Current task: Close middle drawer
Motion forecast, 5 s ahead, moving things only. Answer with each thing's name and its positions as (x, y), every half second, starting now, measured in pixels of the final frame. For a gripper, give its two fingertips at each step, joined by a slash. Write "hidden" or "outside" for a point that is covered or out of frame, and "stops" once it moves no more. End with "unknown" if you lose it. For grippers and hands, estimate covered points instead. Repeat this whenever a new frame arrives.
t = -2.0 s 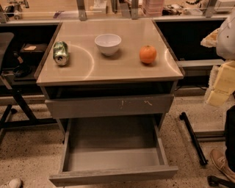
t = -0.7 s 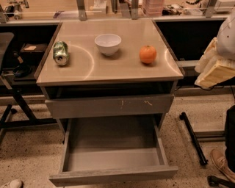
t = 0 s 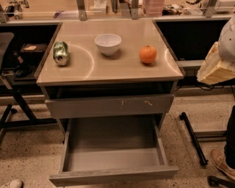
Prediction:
robot gripper: (199, 75)/(199, 80) (191, 108)/(192, 114) (184, 141)/(185, 148) (182, 153)/(183, 160) (176, 160)/(177, 166) (162, 171)/(163, 176) (154, 178)/(155, 183) (153, 177)/(153, 182) (148, 175)/(148, 180) (147, 174)/(147, 179) (147, 173)/(146, 178)

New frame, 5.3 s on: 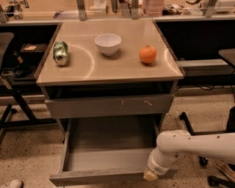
gray wooden drawer: (112, 148) (112, 140) (112, 136) (112, 134) (112, 134) (112, 134) (112, 134) (112, 133) (112, 133) (111, 130) (111, 124)
robot gripper: (146, 173)/(146, 178) (149, 163)/(146, 185) (150, 159)/(146, 187) (149, 161)/(146, 185) (146, 171)/(145, 176) (145, 163)/(145, 168) (145, 156)/(145, 160) (145, 153)/(145, 157) (145, 153)/(145, 157) (146, 150)/(144, 161) (148, 142)/(144, 172)

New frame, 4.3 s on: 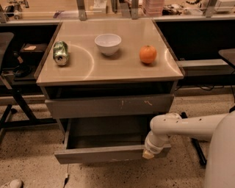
gray wooden drawer: (112, 133) (111, 126) (111, 124) (111, 124) (111, 124) (111, 123) (111, 123) (111, 122) (111, 120) (110, 116) (110, 115)
robot gripper: (145, 153)/(145, 157) (147, 144)/(144, 168) (147, 144)/(144, 169) (146, 147)/(144, 165) (146, 145)/(143, 158) (145, 141)/(143, 150) (144, 138)/(143, 142) (144, 137)/(143, 141) (145, 134)/(143, 146) (146, 131)/(142, 153) (146, 129)/(141, 155)

